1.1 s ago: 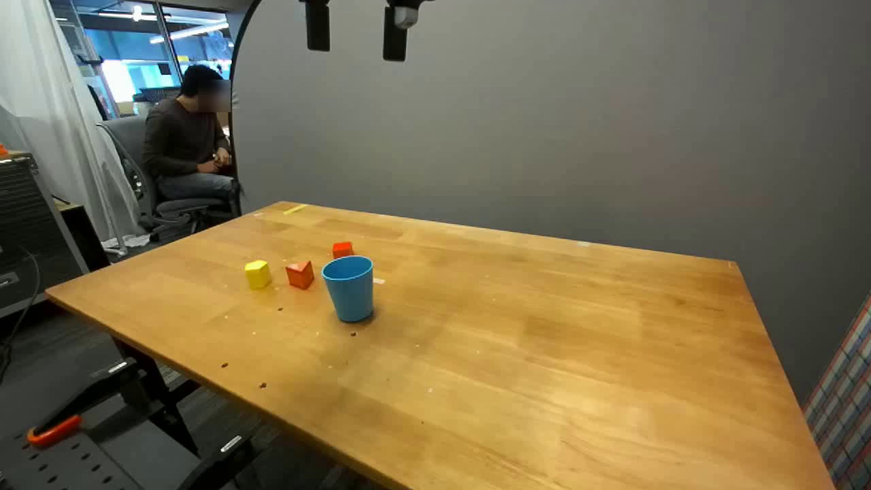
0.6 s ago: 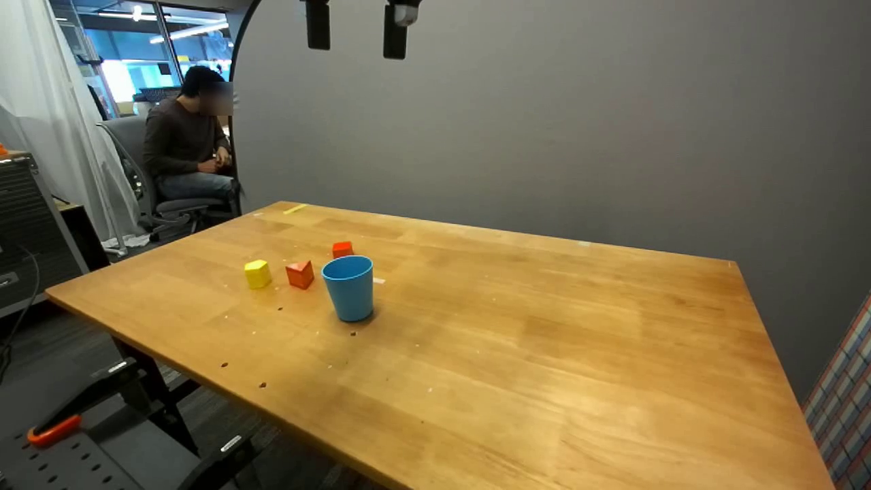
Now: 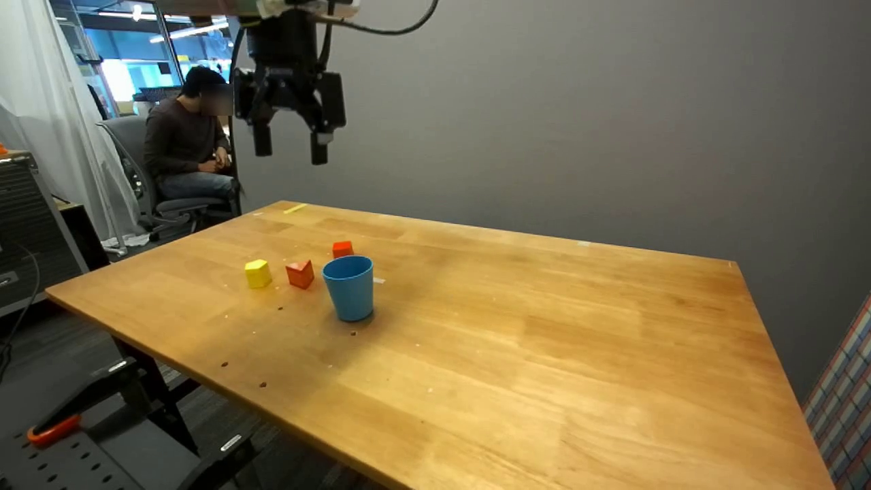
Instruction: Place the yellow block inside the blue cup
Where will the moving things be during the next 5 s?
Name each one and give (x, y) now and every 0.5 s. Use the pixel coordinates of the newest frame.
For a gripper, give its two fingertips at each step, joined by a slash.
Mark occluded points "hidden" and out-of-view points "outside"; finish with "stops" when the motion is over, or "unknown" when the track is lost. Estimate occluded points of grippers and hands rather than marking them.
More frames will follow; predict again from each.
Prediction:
yellow block: (257, 275) (257, 275) (257, 275) (257, 275) (257, 275) (257, 275) (273, 268) (310, 243) (344, 204) (360, 203) (348, 223)
gripper: (319, 164)/(267, 158) (256, 233)/(207, 229) (246, 262)/(198, 259) (264, 268)/(217, 268) (277, 277)/(231, 283) (277, 278)/(234, 284) (282, 272)/(262, 277) (330, 238)/(312, 245) (364, 204)/(348, 211) (381, 207)/(366, 208) (370, 232)/(358, 226)

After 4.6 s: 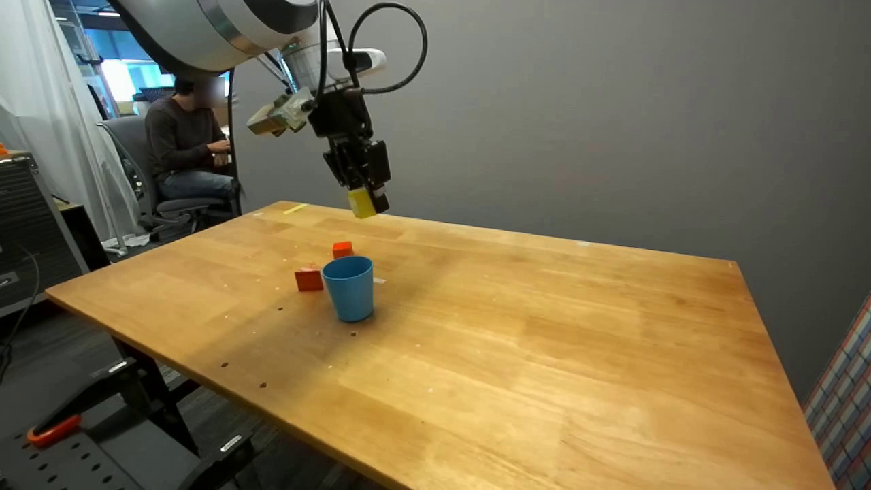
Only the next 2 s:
yellow block: (362, 203) (345, 228) (328, 251) (323, 253) hidden
gripper: (383, 210)/(368, 210) (366, 239)/(354, 233) (344, 265)/(333, 258) (344, 263)/(329, 255) (360, 252)/(330, 241)

